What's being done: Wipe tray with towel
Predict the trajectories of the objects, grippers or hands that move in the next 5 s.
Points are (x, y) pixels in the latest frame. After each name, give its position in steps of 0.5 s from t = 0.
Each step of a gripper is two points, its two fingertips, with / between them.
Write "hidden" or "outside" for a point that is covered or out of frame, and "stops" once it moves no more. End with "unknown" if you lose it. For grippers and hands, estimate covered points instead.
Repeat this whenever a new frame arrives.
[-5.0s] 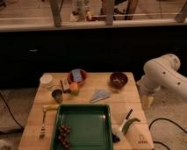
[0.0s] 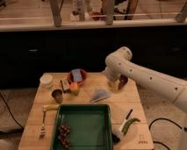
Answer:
robot's right gripper: (113, 92)/(102, 77) (111, 91)/(99, 77) (109, 93)/(96, 80) (107, 95)/(95, 83) (106, 98)/(93, 86) (105, 100)/(93, 88) (105, 101)/(93, 89) (105, 102)/(93, 90) (103, 101)/(95, 93) (100, 97)/(98, 96) (99, 99)/(98, 98)

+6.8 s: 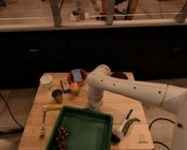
grey folded towel: (93, 107) (93, 110) (93, 112) (92, 115) (92, 117) (92, 120) (92, 122) (92, 124) (92, 125) (86, 128) (81, 131)
robot's right gripper: (91, 107)/(90, 106) (91, 104)/(89, 104) (88, 109)/(87, 108) (86, 115)/(85, 114) (88, 119)/(86, 118) (89, 121)/(88, 120) (90, 122)/(89, 121) (91, 124)/(90, 123) (91, 125)/(90, 124) (84, 125)/(83, 125) (80, 136)/(78, 135)

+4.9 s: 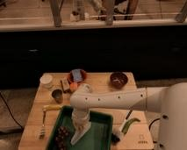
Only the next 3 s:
grey folded towel: (81, 132) (83, 129) (85, 127) (85, 129) (83, 137) (93, 132) (90, 129)
robot's right gripper: (79, 133)/(78, 133) (89, 138)/(88, 138) (93, 126)/(91, 126) (80, 130)/(78, 129) (80, 140)/(78, 140) (95, 133)/(93, 133) (91, 128)/(90, 128)

